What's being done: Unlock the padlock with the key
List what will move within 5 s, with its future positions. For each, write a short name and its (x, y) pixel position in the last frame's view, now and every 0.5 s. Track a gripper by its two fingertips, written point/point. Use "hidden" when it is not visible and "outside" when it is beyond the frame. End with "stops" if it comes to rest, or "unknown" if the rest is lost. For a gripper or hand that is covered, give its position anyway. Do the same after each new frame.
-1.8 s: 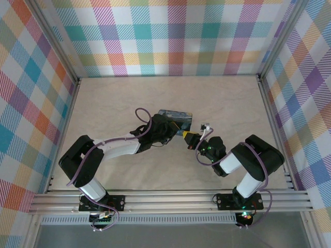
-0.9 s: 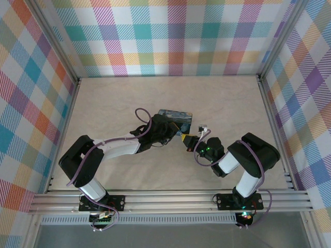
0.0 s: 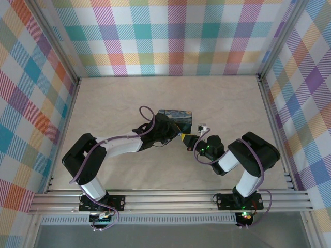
robot's left gripper: (177, 133)/(179, 132) (177, 134)/(179, 133) (177, 139)/(179, 137) (174, 137)/(180, 131) (169, 138)/(173, 133) (171, 138)/(174, 134) (172, 140)/(175, 136) (175, 138)/(176, 136) stops
robot's right gripper: (182, 135)/(182, 135) (182, 136)/(182, 136) (182, 141)/(182, 141) (182, 141)/(182, 141) (181, 142)/(181, 142) (180, 141)/(180, 141) (179, 142)/(179, 142) (178, 142)/(178, 142) (178, 140)/(180, 142) (183, 134)/(194, 138) (195, 132)/(211, 128)

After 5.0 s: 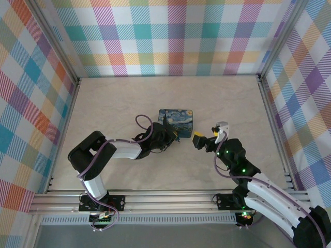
robot's right gripper: (195, 132)/(211, 128) (191, 139)/(207, 128) (185, 151)/(196, 135) (182, 153)/(190, 137) (177, 149)/(183, 136) (178, 145)/(180, 139) (179, 143)/(180, 141) stops

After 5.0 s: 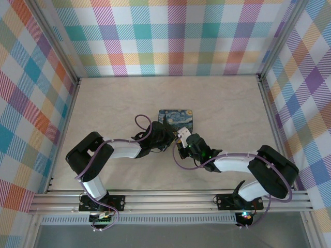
small blue padlock: (176, 138) (176, 138) (176, 138) (175, 139) (174, 142) (174, 142) stops
robot's left gripper: (175, 138)/(175, 137) (174, 139)/(176, 137) (170, 139)/(174, 134) (159, 135)/(165, 130) (154, 135)/(161, 129) (151, 134)/(159, 128) (146, 132)/(153, 124) (146, 124)/(158, 114) (156, 121)/(168, 114) (158, 129)/(169, 122) (155, 136)/(167, 130)
robot's right gripper: (178, 142)/(178, 142) (177, 143)/(177, 143) (177, 143)/(177, 143) (178, 144)/(178, 144) (177, 146)/(177, 146) (178, 146)/(179, 147) (180, 144)/(187, 144) (186, 139)/(200, 139) (189, 135)/(203, 138) (180, 127)/(192, 131) (176, 124)/(186, 128)

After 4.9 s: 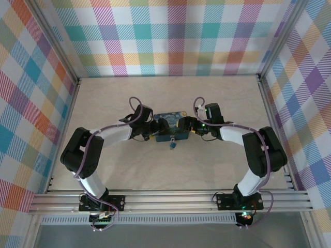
robot's left gripper: (156, 134)/(168, 128) (153, 136)/(166, 130) (150, 129)/(163, 124) (163, 123)/(175, 118) (164, 126)/(176, 121) stops
robot's right gripper: (177, 125)/(187, 129) (175, 123)/(186, 125) (183, 130)/(194, 132) (173, 142)/(182, 141) (172, 143)/(179, 142) (172, 143)/(177, 142) (172, 142)/(175, 142) (171, 141)/(173, 141) (172, 141)/(172, 141) (174, 140)/(174, 140) (175, 139)/(175, 139)

